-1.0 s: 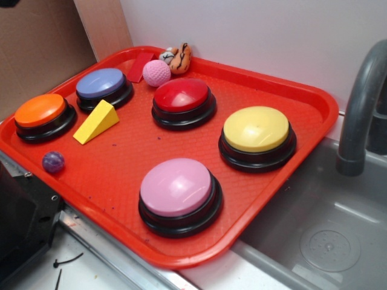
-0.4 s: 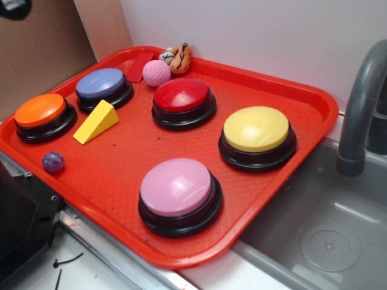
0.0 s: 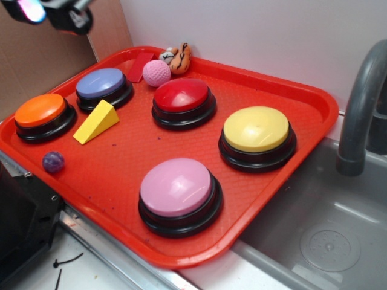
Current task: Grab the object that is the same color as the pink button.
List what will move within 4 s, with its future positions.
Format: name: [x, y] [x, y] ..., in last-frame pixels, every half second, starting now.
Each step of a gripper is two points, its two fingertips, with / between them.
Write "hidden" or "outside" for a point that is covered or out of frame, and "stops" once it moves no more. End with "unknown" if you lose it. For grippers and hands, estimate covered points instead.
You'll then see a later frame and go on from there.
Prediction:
pink golf ball: [157, 73] [157, 73] [157, 73] [157, 73] [156, 73] [144, 62] [125, 44] [106, 26] [95, 16]
robot's right gripper: [42, 37]/[79, 45] [96, 55]/[133, 60] [130, 63]/[165, 69] [139, 72]/[174, 78] [140, 82]/[173, 89] [145, 88]/[170, 95] [141, 85]/[162, 89] [124, 50]/[148, 56] [75, 33]/[98, 34]

